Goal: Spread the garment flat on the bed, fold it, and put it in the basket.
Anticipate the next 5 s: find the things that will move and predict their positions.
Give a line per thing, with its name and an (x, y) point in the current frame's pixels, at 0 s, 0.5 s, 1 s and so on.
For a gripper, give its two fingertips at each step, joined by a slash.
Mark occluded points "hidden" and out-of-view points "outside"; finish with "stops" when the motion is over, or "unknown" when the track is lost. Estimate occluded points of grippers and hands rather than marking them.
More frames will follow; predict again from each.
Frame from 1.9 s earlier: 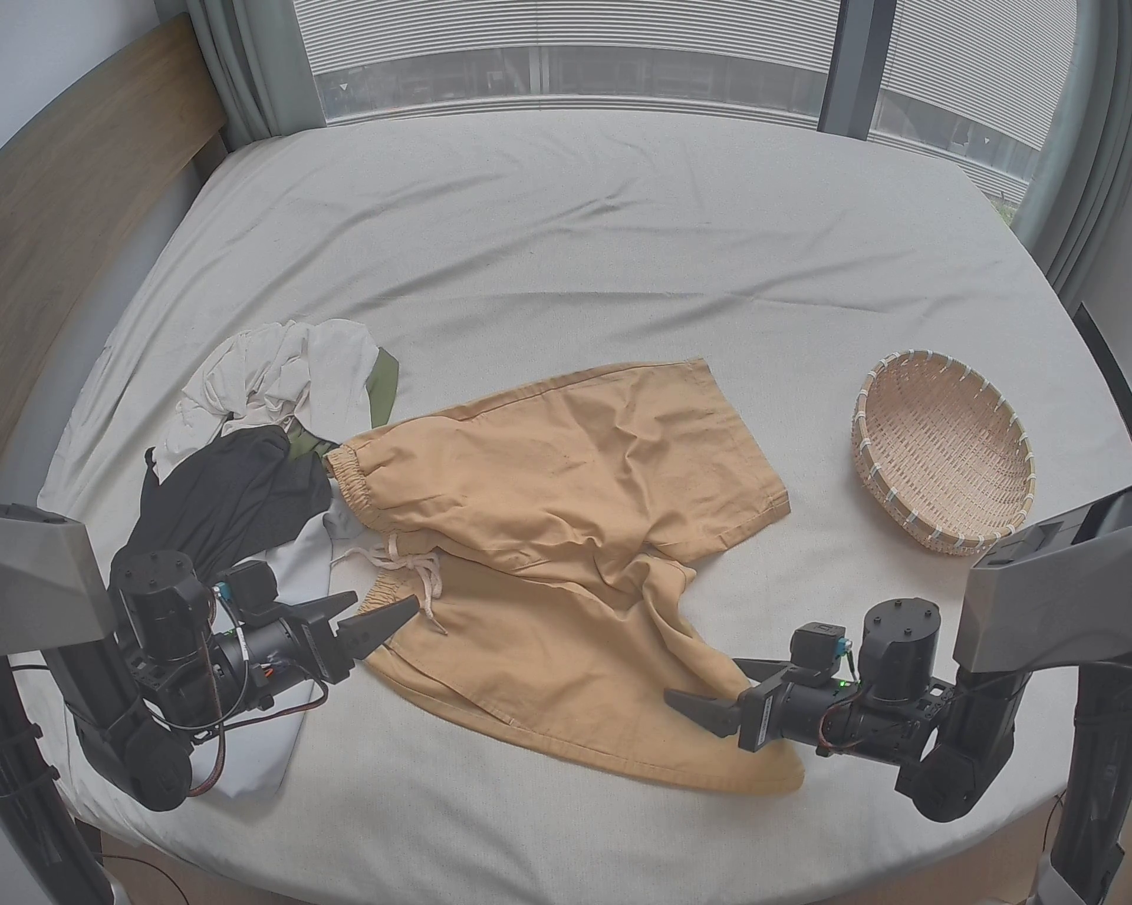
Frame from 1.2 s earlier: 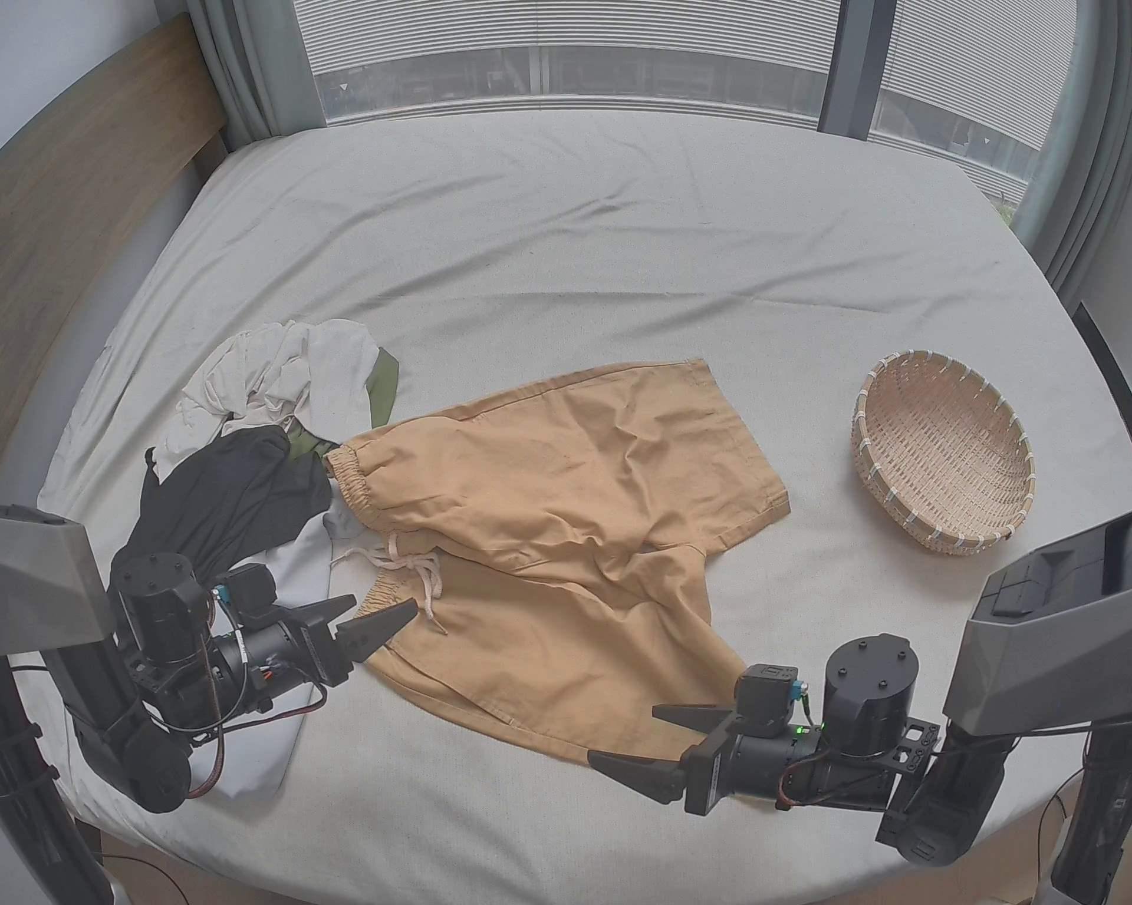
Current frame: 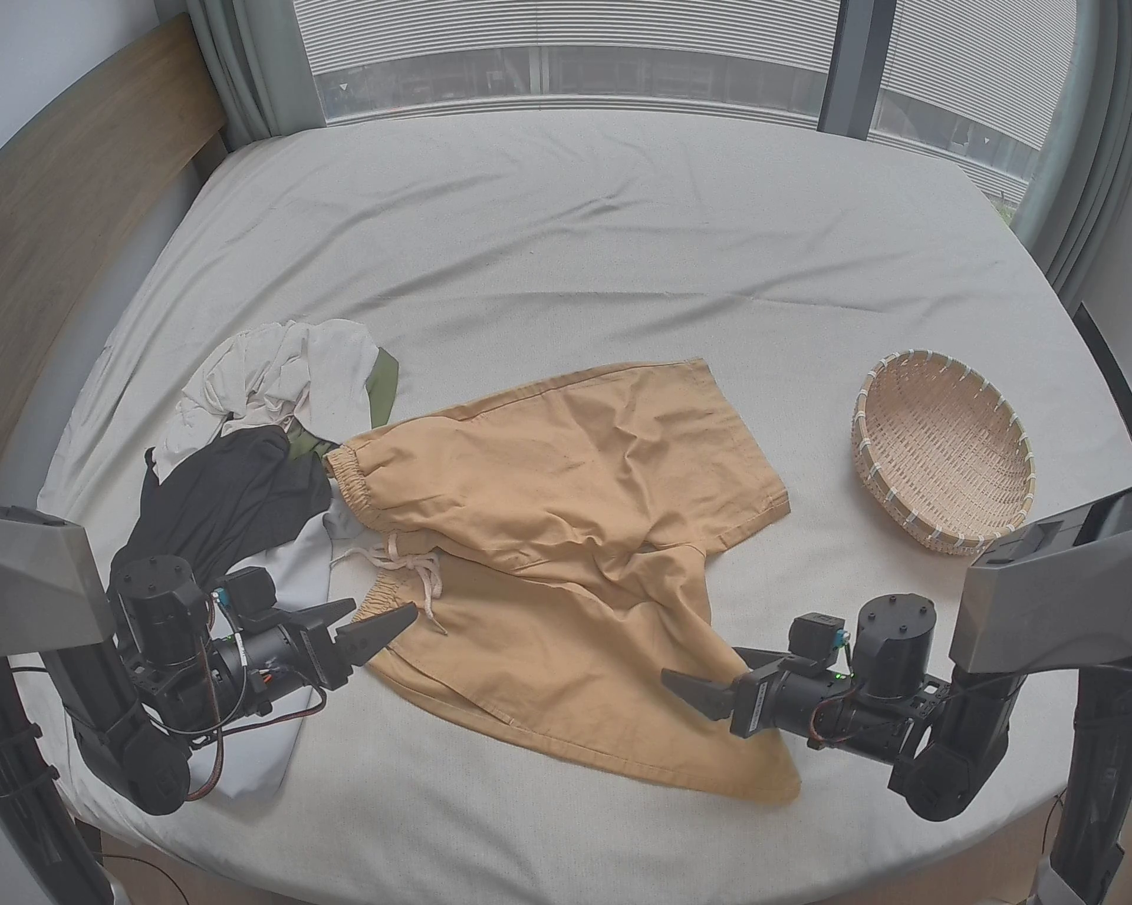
robot's left gripper: (353, 601)/(412, 609) (351, 605)/(410, 612) (353, 609)/(412, 617) (354, 614)/(413, 621) (353, 616)/(412, 624) (352, 615)/(411, 622) (355, 614)/(415, 622) (353, 618)/(413, 626) stops
robot's right gripper: (662, 672)/(727, 650) (600, 713)/(668, 682) (578, 714)/(646, 680) (544, 708)/(612, 677) (563, 686)/(631, 655) (679, 657)/(745, 635) (665, 659)/(731, 638) (654, 655)/(693, 643) (706, 645)/(710, 644) (754, 596)/(758, 596) (782, 544)/(786, 544)

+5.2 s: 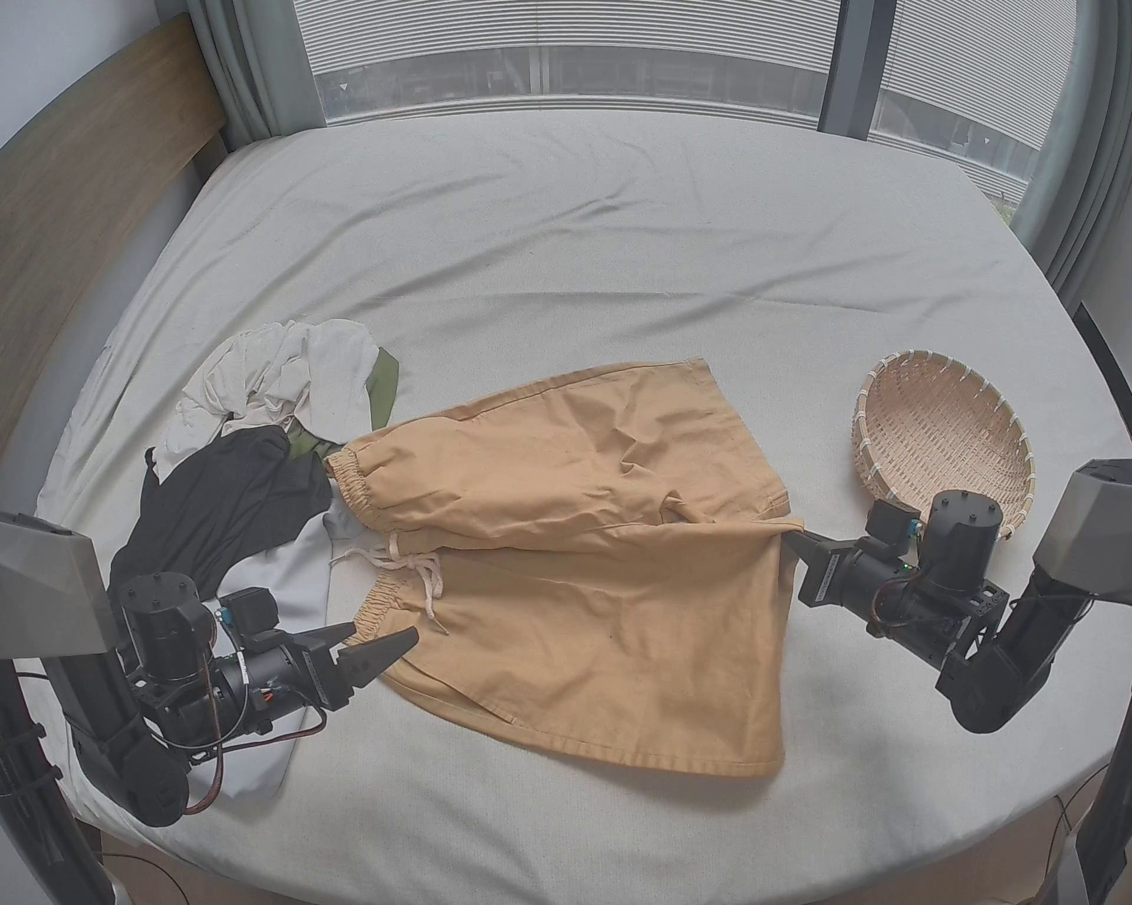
tan drawstring shorts: (585, 566) (585, 561) (586, 559) (587, 560) (587, 560) (587, 561) (579, 571) (567, 583) (568, 583) (577, 588) (585, 593)
robot's left gripper: (354, 626)/(413, 634) (356, 635)/(415, 643) (356, 643)/(415, 651) (343, 679)/(403, 680) (339, 653)/(397, 649) (376, 635)/(388, 634) (350, 680)/(354, 680) (323, 672)/(327, 672) (330, 678)/(334, 678) (335, 687)/(339, 687) (358, 717)/(363, 717)
robot's right gripper: (790, 522)/(793, 522) (771, 508)/(774, 508) (756, 528)/(823, 531) (777, 588)/(843, 588) (749, 581)/(818, 576) (752, 586)/(821, 580) (764, 650)/(833, 638) (757, 721)/(822, 717) (748, 755)/(793, 751) (789, 740)/(793, 740) (829, 744)/(833, 743)

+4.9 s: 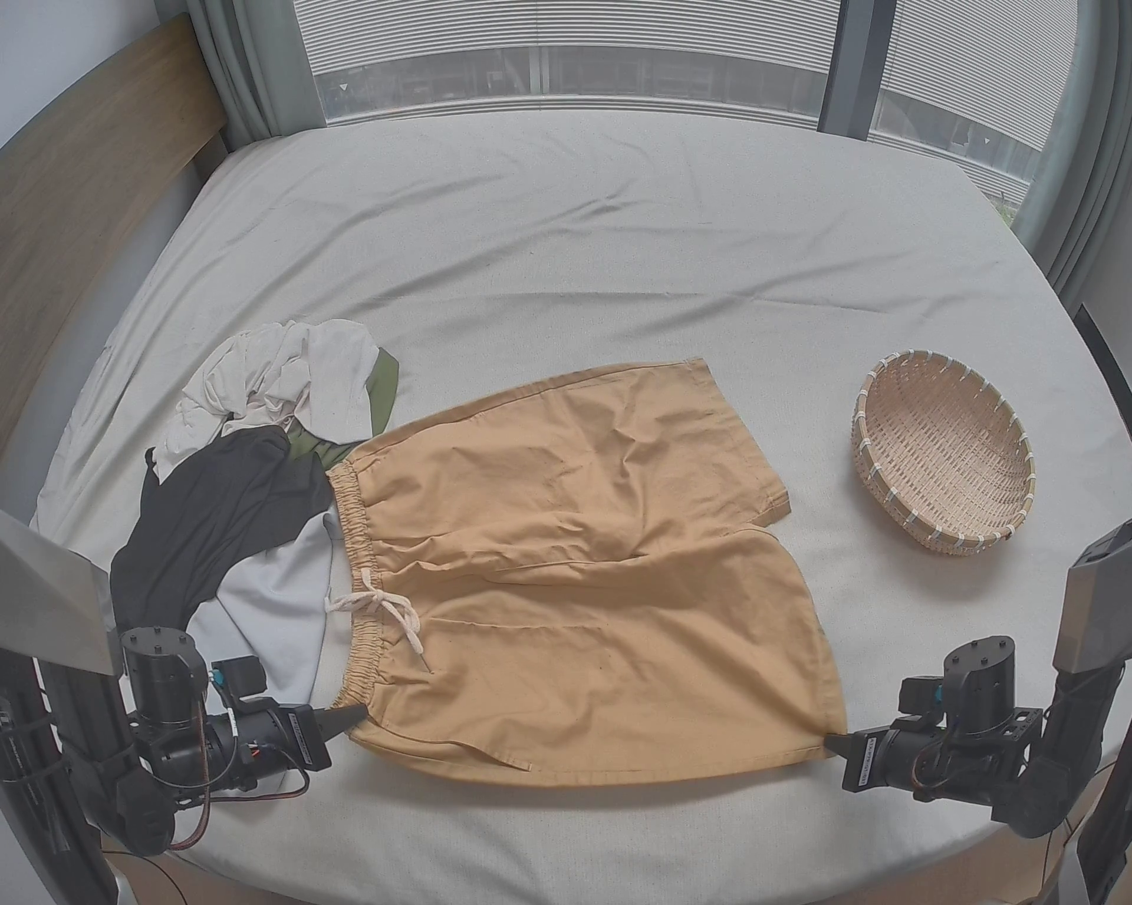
robot's left gripper: (360, 712)/(365, 712) (347, 736)/(352, 736) (321, 728)/(372, 731) (319, 680)/(372, 681) (327, 680)/(379, 684) (329, 685)/(382, 688) (331, 690)/(384, 695) (331, 691)/(385, 695) (330, 692)/(383, 695) (328, 695)/(382, 698) (325, 716)/(383, 713)
robot's right gripper: (830, 737)/(834, 736) (818, 754)/(822, 753) (776, 740)/(836, 729) (789, 606)/(848, 618) (761, 612)/(813, 635) (750, 574)/(793, 604) (790, 528)/(830, 561) (790, 550)/(832, 582) (773, 527)/(813, 559) (805, 492)/(843, 528) (806, 564)/(852, 583)

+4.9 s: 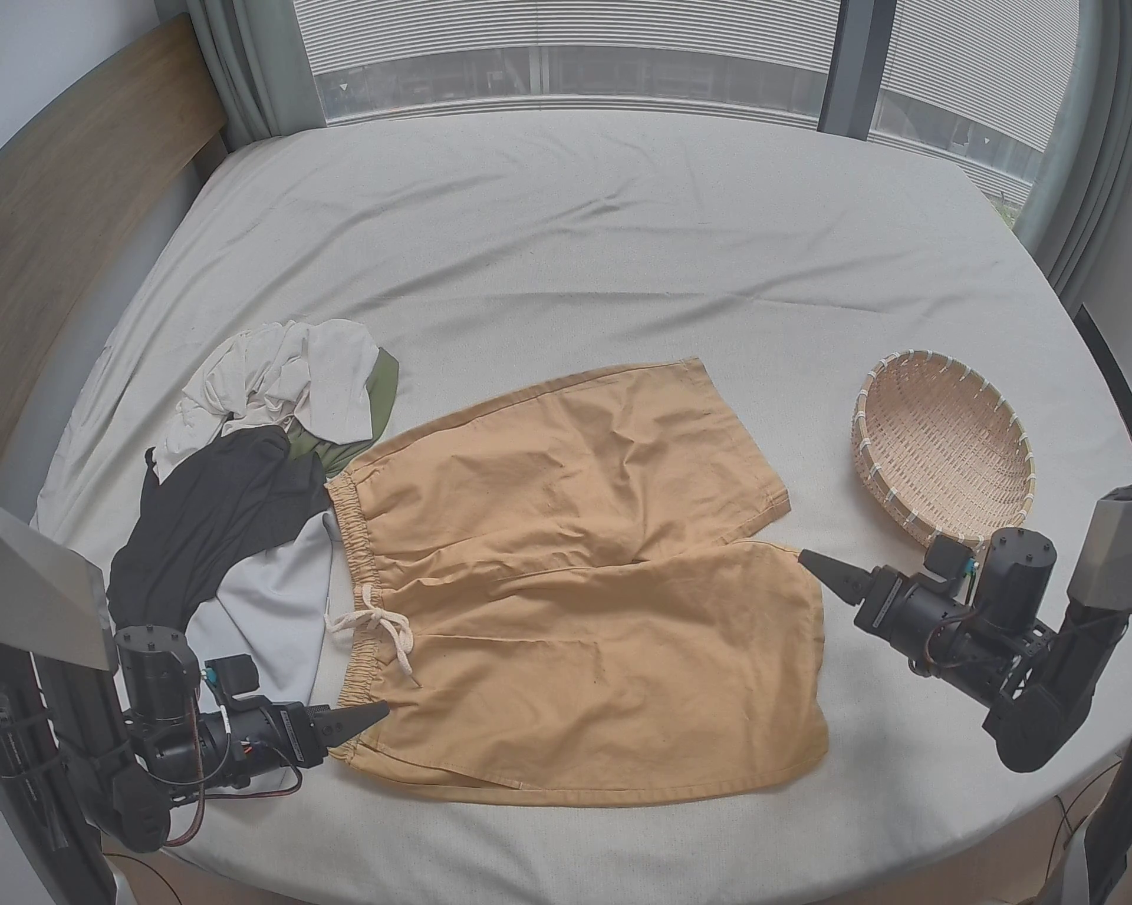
tan drawstring shorts: (582, 599) (582, 599) (582, 599) (582, 599) (582, 599) (582, 598) (584, 592) (576, 602) (568, 577) (560, 520) (572, 501)
robot's left gripper: (329, 711)/(385, 710) (328, 728)/(386, 723) (358, 739)/(363, 739) (357, 737)/(362, 736) (356, 732)/(361, 732) (356, 732)/(361, 732) (351, 697)/(355, 696) (327, 763)/(332, 764) (316, 683)/(320, 683) (313, 599)/(316, 598) (313, 572)/(317, 570)
robot's right gripper: (806, 556)/(851, 578) (807, 574)/(854, 592) (809, 582)/(855, 599) (797, 692)/(853, 696) (772, 745)/(833, 743) (807, 738)/(810, 739) (816, 711)/(820, 711) (826, 739)/(830, 738) (829, 636)/(832, 636) (824, 491)/(827, 492) (818, 425)/(821, 426)

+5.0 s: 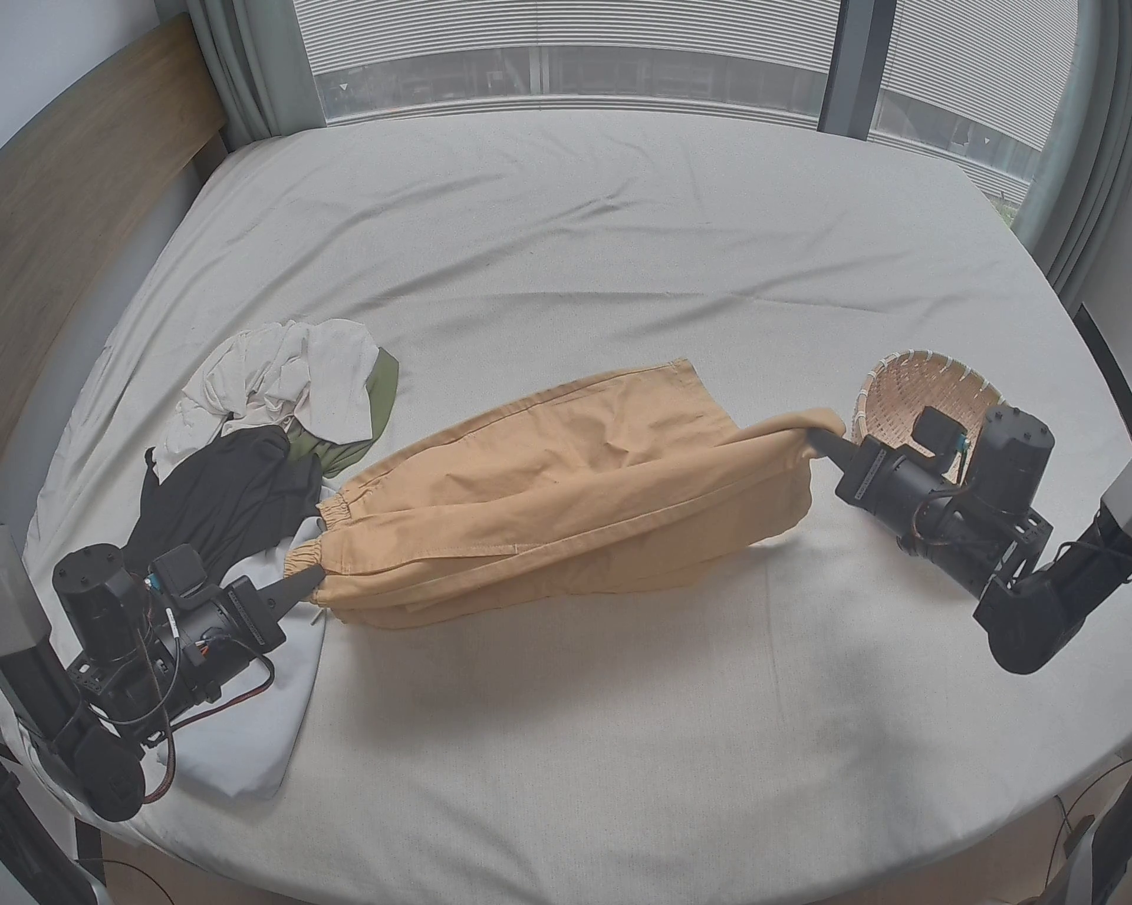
robot's left gripper: (314, 572)/(317, 570) (312, 575)/(316, 573) (317, 579)/(321, 577) (318, 573)/(322, 570) (312, 561)/(316, 558) (318, 538)/(327, 530) (297, 532)/(341, 487) (362, 589)/(414, 562) (373, 618)/(430, 602) (372, 622)/(430, 607) (369, 629)/(427, 613)
robot's right gripper: (817, 422)/(820, 424) (810, 389)/(814, 391) (851, 433)/(854, 434) (822, 385)/(825, 386) (775, 349)/(777, 350) (750, 335)/(753, 337) (716, 332)/(771, 359) (737, 472)/(794, 503) (724, 511)/(781, 540) (693, 495)/(749, 522) (708, 493)/(735, 510)

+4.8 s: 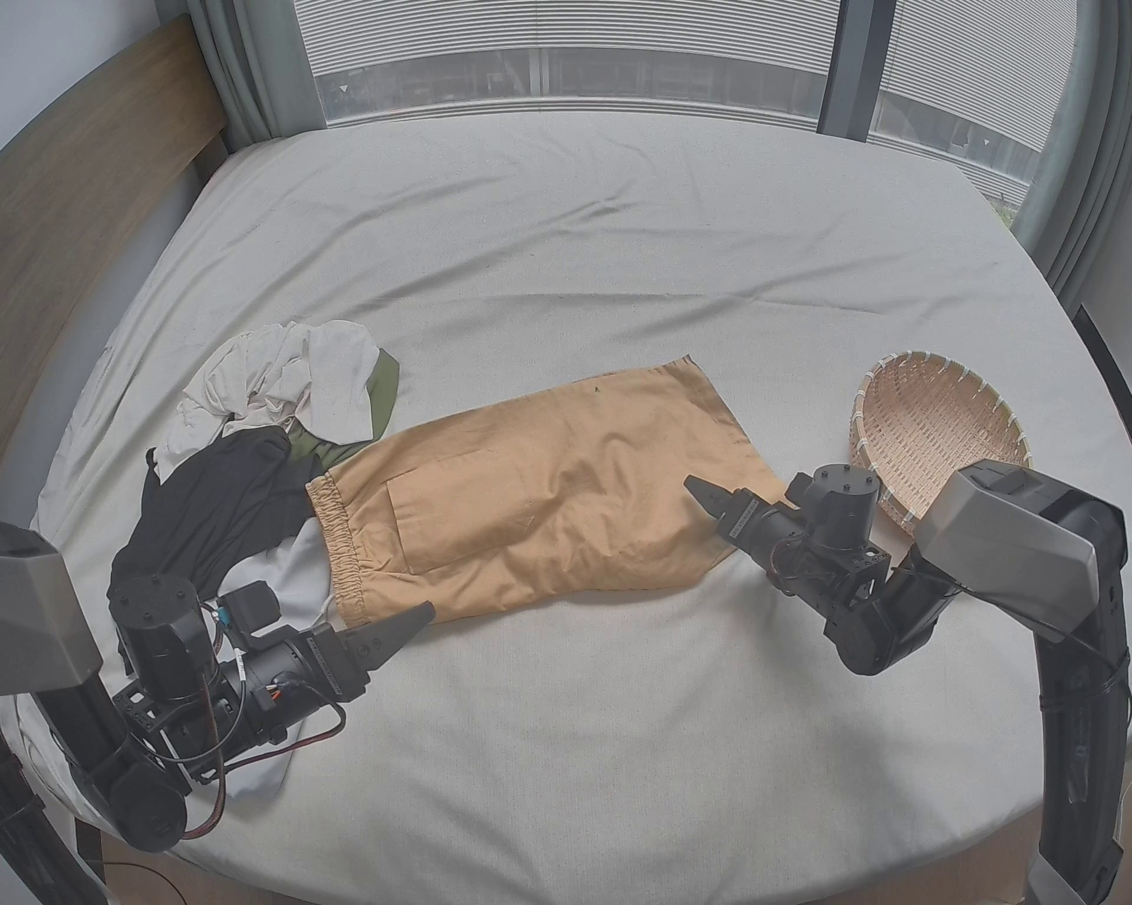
tan drawstring shorts: (559, 497) (565, 510) (590, 532) (626, 556) (628, 560) (628, 560) (628, 561) (596, 570) (557, 581) (581, 581) (628, 579)
robot's left gripper: (371, 626)/(429, 611) (356, 633)/(414, 614) (348, 635)/(405, 614) (365, 626)/(422, 605) (384, 637)/(441, 615) (390, 616)/(443, 592) (419, 582)/(446, 568) (384, 584)/(390, 580) (315, 578)/(321, 574) (450, 532)/(457, 529) (587, 514)/(594, 513)
robot's right gripper: (691, 481)/(741, 514) (730, 519)/(733, 521) (779, 566)/(783, 567) (821, 581)/(831, 585) (772, 601)/(832, 609) (771, 570)/(829, 576) (773, 570)/(831, 575) (777, 566)/(833, 574) (776, 548)/(828, 563) (787, 521)/(833, 547) (814, 499)/(855, 533)

